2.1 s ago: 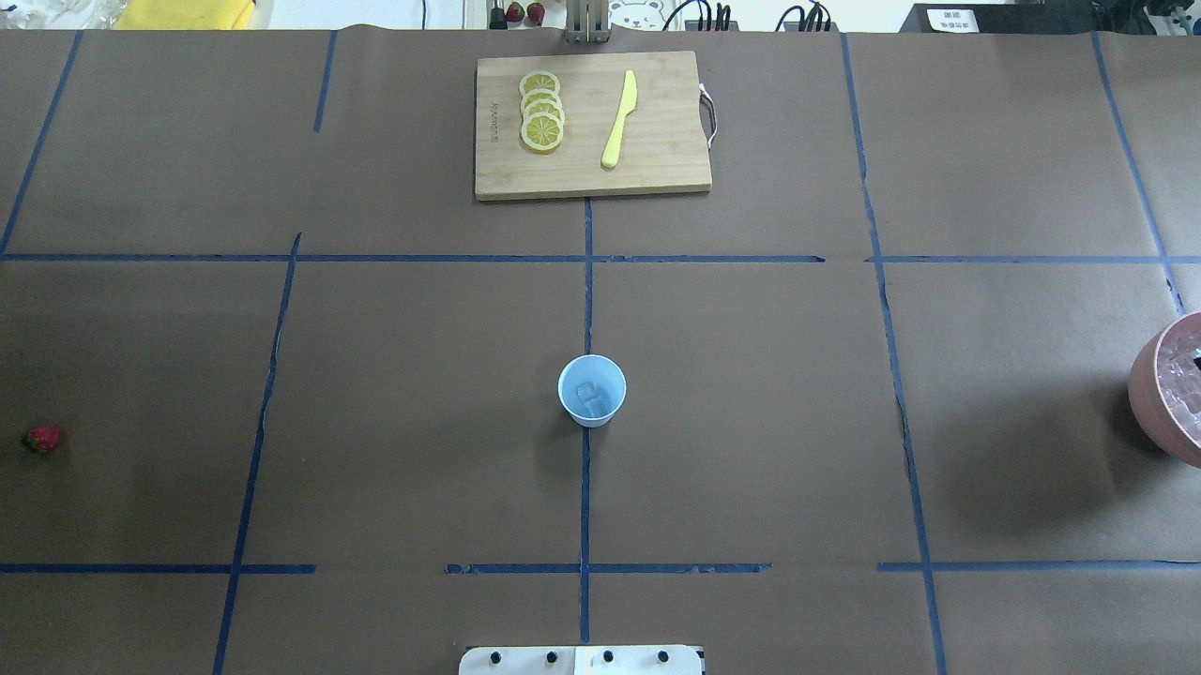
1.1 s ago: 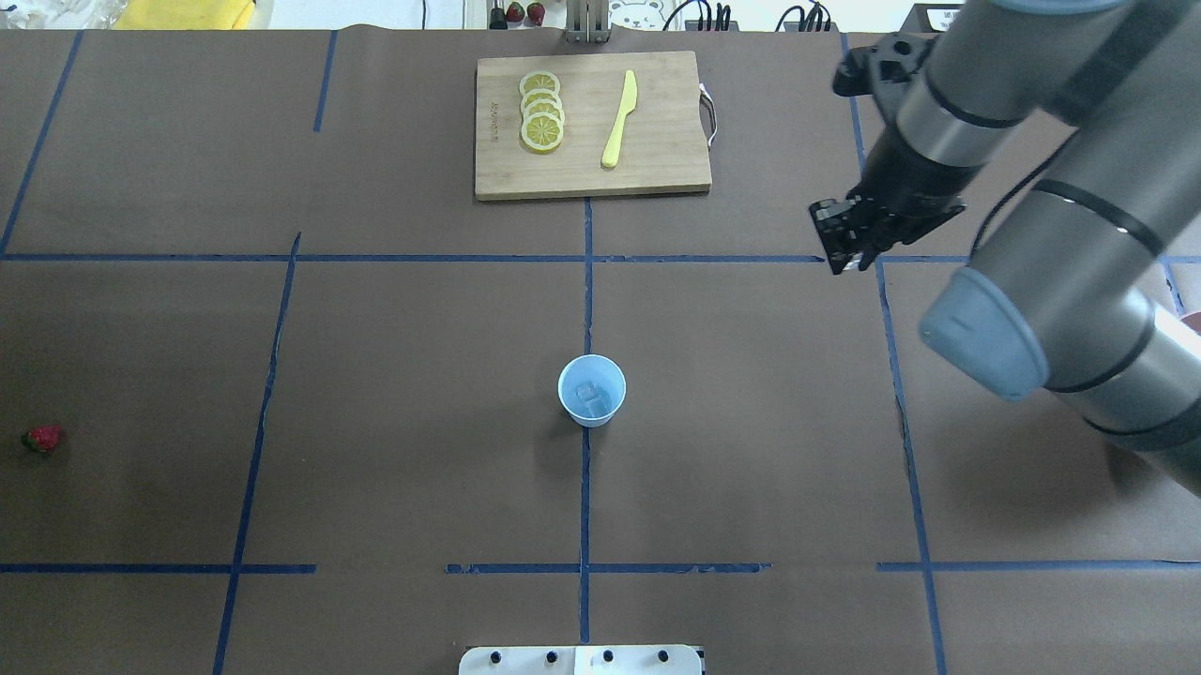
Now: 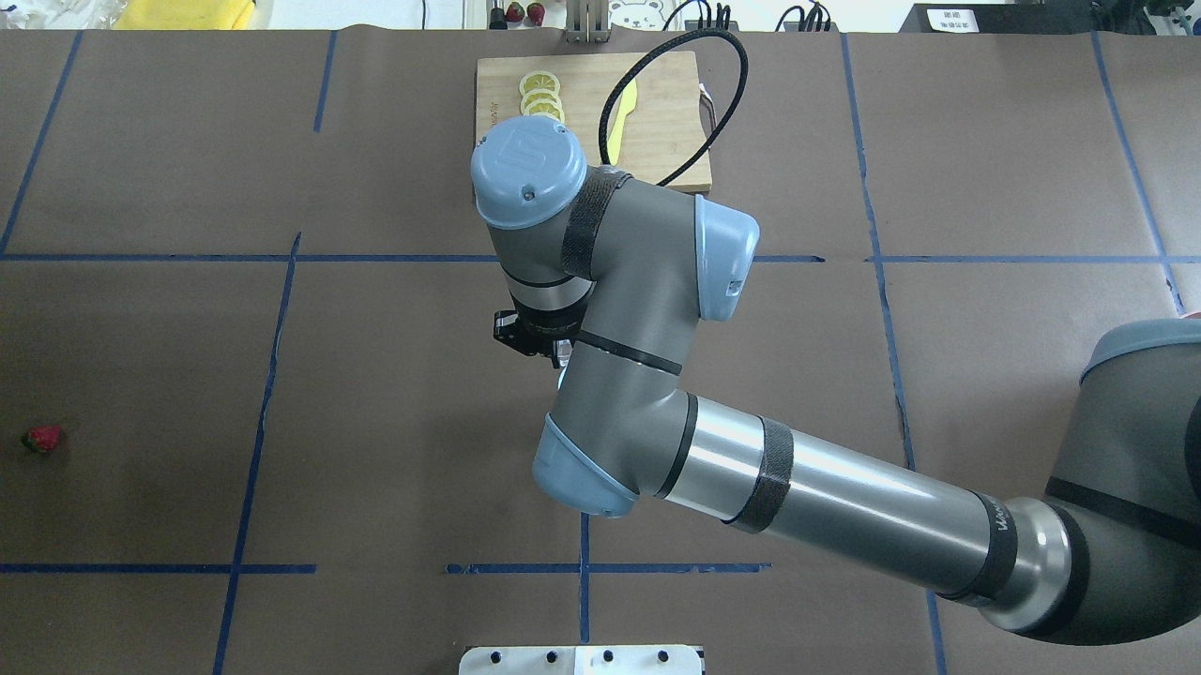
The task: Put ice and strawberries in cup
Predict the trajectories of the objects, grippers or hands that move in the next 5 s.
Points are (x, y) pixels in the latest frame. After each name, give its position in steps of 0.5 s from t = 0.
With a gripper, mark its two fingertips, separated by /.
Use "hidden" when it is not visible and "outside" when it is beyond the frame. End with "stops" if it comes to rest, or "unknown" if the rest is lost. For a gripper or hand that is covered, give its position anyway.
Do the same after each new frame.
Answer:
clear ice cube: (565, 354) hidden hidden hidden hidden hidden (597, 401) stops
right gripper: (555, 356)/(578, 356) (562, 366)/(585, 366) (571, 375)/(593, 375) (574, 379)/(597, 379) (572, 381)/(599, 381) (547, 384)/(621, 381) (582, 368)/(662, 363) (750, 291)/(842, 283) (938, 232)/(1031, 215) (1099, 201)/(1172, 178) (1158, 189)/(1199, 169)

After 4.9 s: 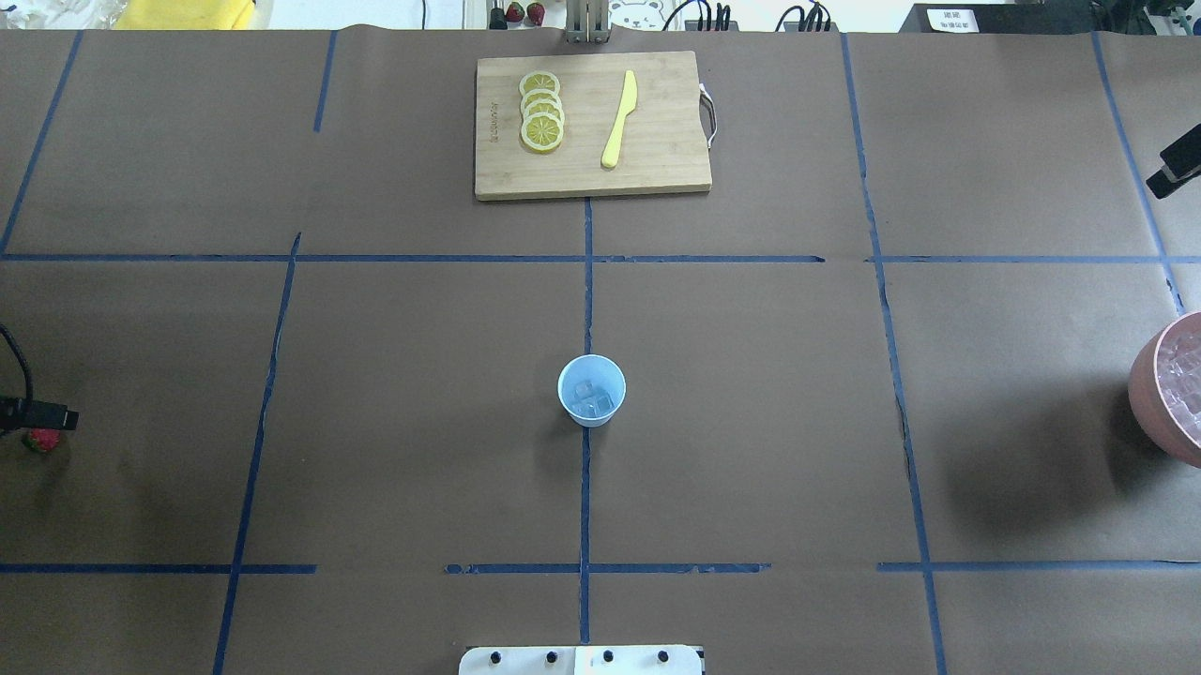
red strawberry: (41, 439) hidden hidden hidden (54, 439) (128, 376) (206, 325) (363, 350) (508, 380) (556, 387) (589, 392)
left gripper: (71, 422)/(0, 429) (69, 428)/(5, 434) (67, 434)/(9, 438) (66, 436)/(21, 441) (67, 435)/(40, 441) (141, 371)/(117, 380) (220, 320)/(194, 329) (378, 345)/(350, 351) (523, 376)/(493, 378) (571, 383)/(541, 385) (604, 388)/(574, 390)

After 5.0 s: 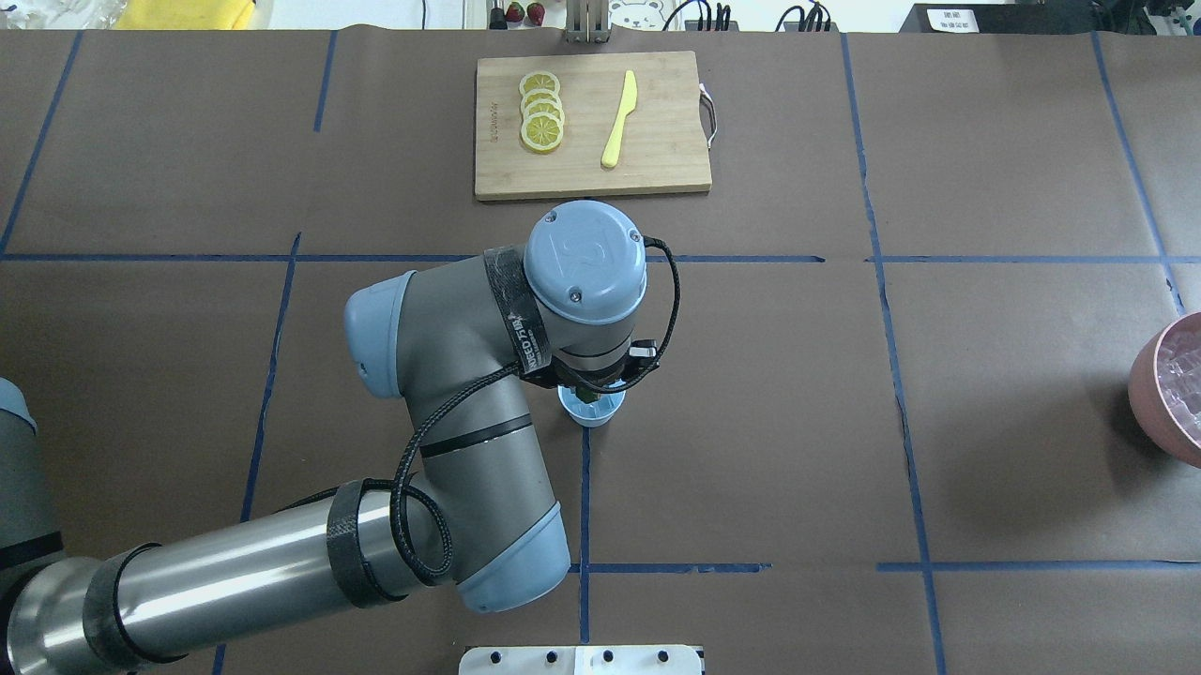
left gripper: (604, 388)/(574, 390) (608, 386)/(570, 389) (632, 376)/(545, 384) (621, 365)/(528, 373) (553, 336)/(457, 339) (394, 276)/(297, 267) (265, 232)/(169, 212) outside outside outside outside

